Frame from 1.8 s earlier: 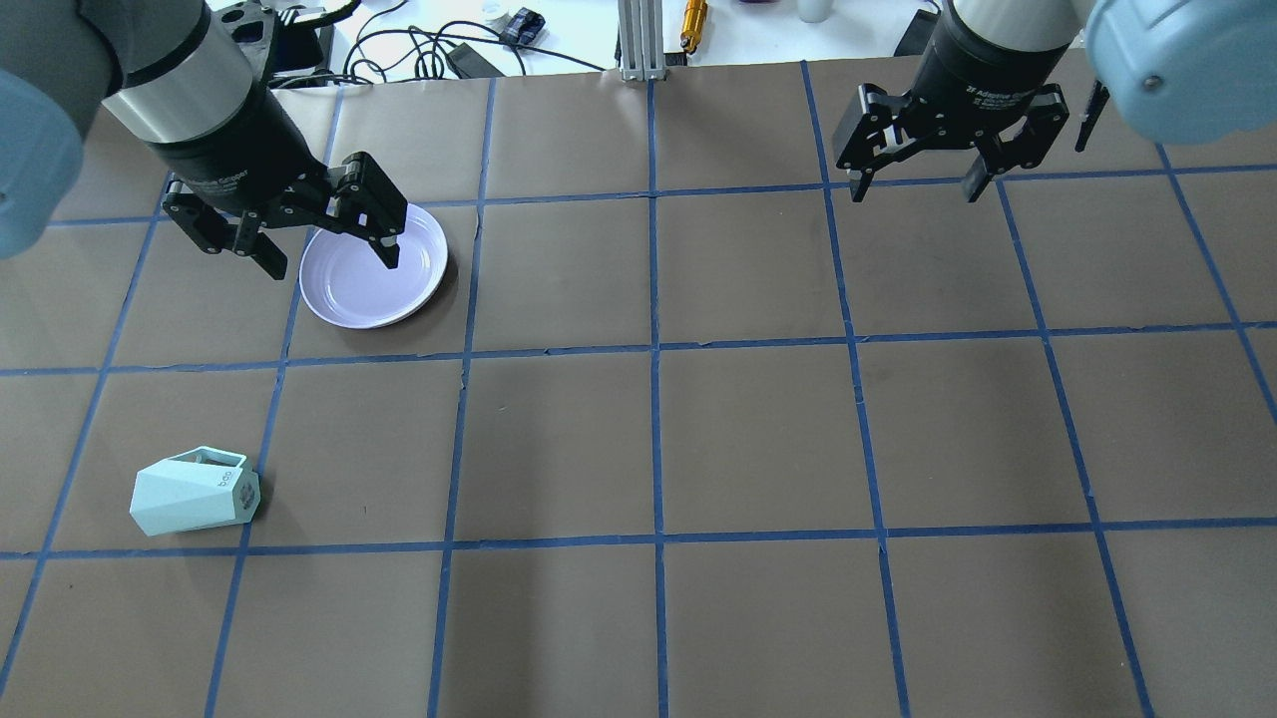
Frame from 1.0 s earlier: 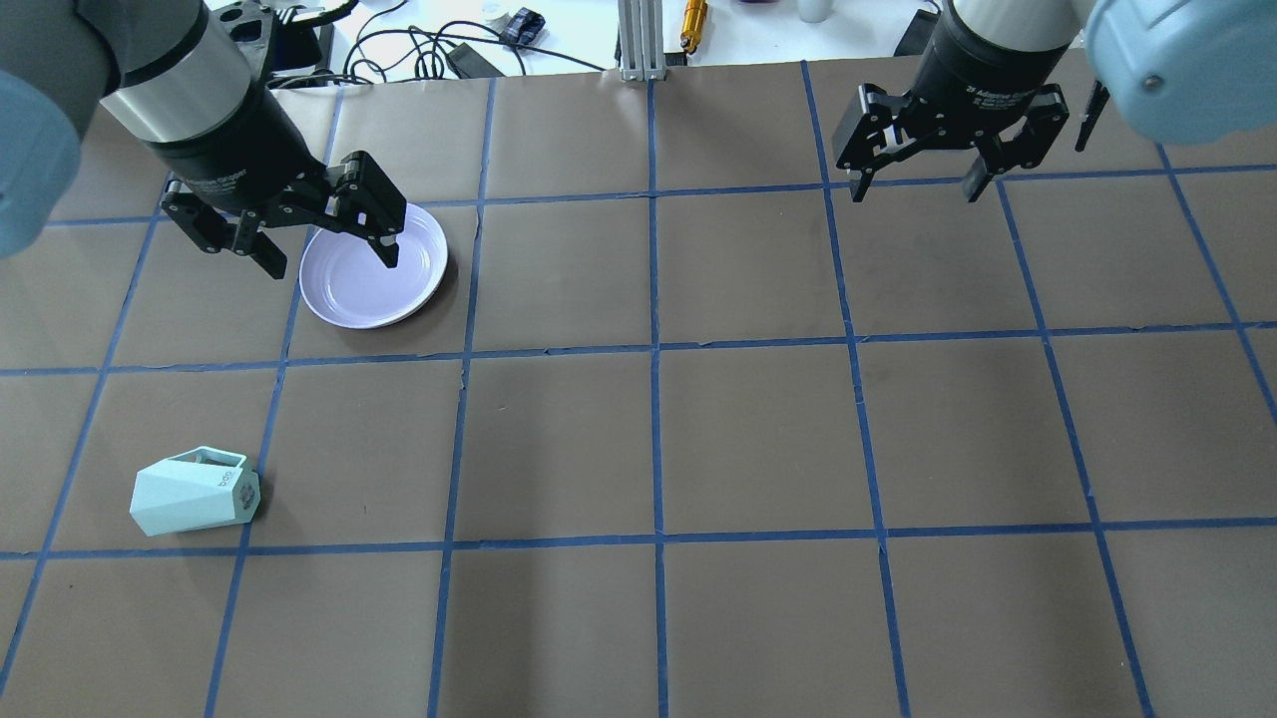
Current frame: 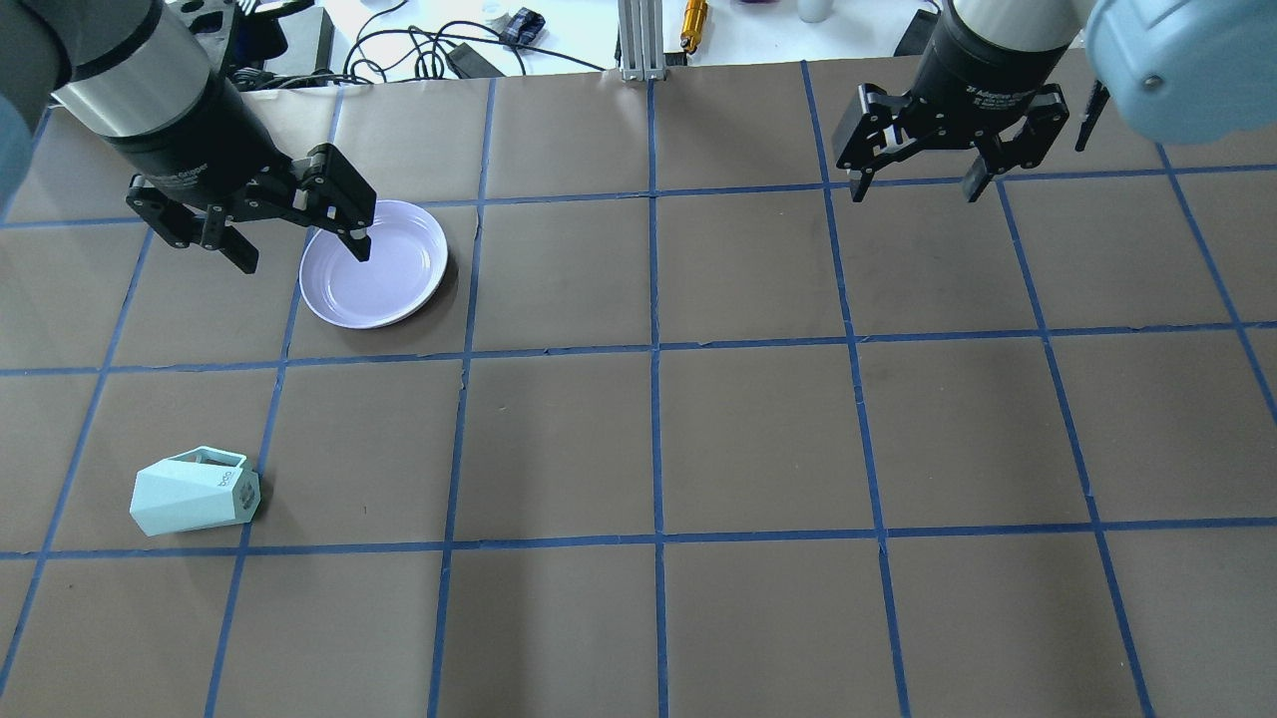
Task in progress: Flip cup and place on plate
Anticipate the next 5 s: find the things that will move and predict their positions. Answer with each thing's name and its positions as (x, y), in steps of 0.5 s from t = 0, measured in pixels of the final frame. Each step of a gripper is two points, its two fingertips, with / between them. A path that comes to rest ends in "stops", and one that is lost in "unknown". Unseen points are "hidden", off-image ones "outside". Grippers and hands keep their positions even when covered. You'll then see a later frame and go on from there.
robot's left gripper: (260, 265)/(363, 254) (170, 274)/(270, 263) (90, 299)/(183, 290) (25, 343)/(104, 332) (5, 401)/(66, 377) (24, 443)/(65, 416) (60, 469)/(78, 441) (87, 488)/(91, 460) (137, 491)/(128, 465) (168, 494)/(153, 476) (176, 486)/(171, 481)

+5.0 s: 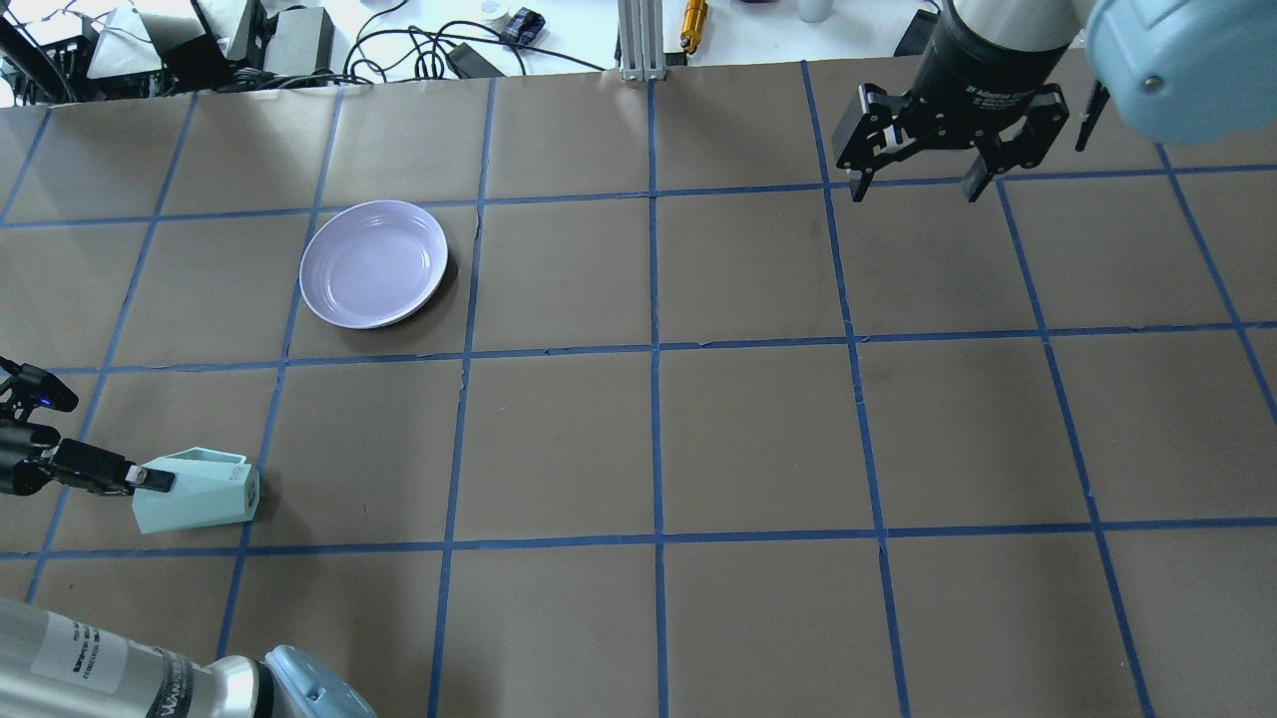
mint green faceted cup: (196, 491) (188, 487) (166, 455) (167, 416) (196, 373) (225, 337) (256, 302) (292, 284) (314, 262) (335, 242) (344, 249)
robot's left gripper: (175, 485)/(172, 482) (169, 481)/(168, 480) (146, 452)/(146, 451) (139, 402)/(140, 400) (196, 351)/(198, 349) (246, 313)/(249, 312) (281, 288)/(284, 288) (325, 277)/(328, 277) (339, 263)/(342, 264) (357, 243)/(360, 244) (363, 251)/(365, 252)

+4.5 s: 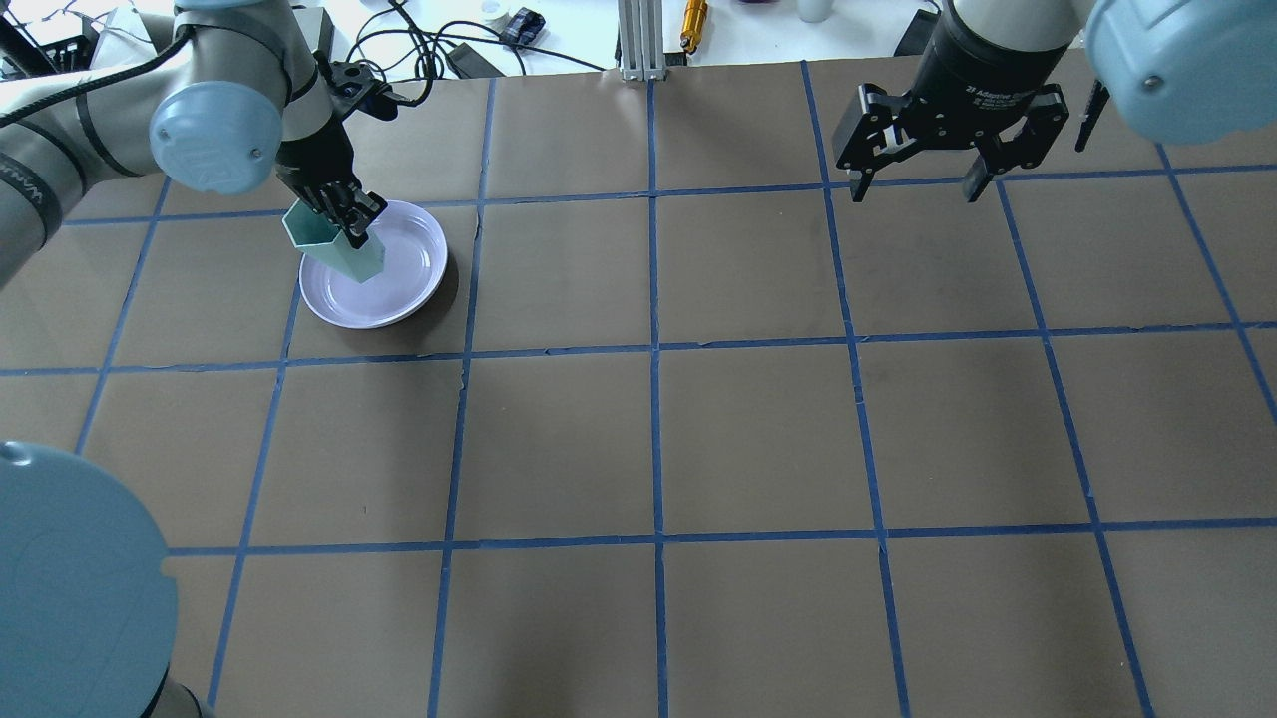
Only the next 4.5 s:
mint green faceted cup: (335, 241) (344, 248) (352, 256) stops
robot's left gripper: (357, 243)/(359, 244) (363, 251)/(365, 252) (375, 259)/(377, 260) (379, 264)/(381, 265) (351, 239)/(391, 261) (321, 210)/(389, 237) (311, 210)/(399, 218) (302, 249)/(400, 251) (282, 262)/(387, 252) (278, 258)/(384, 246)

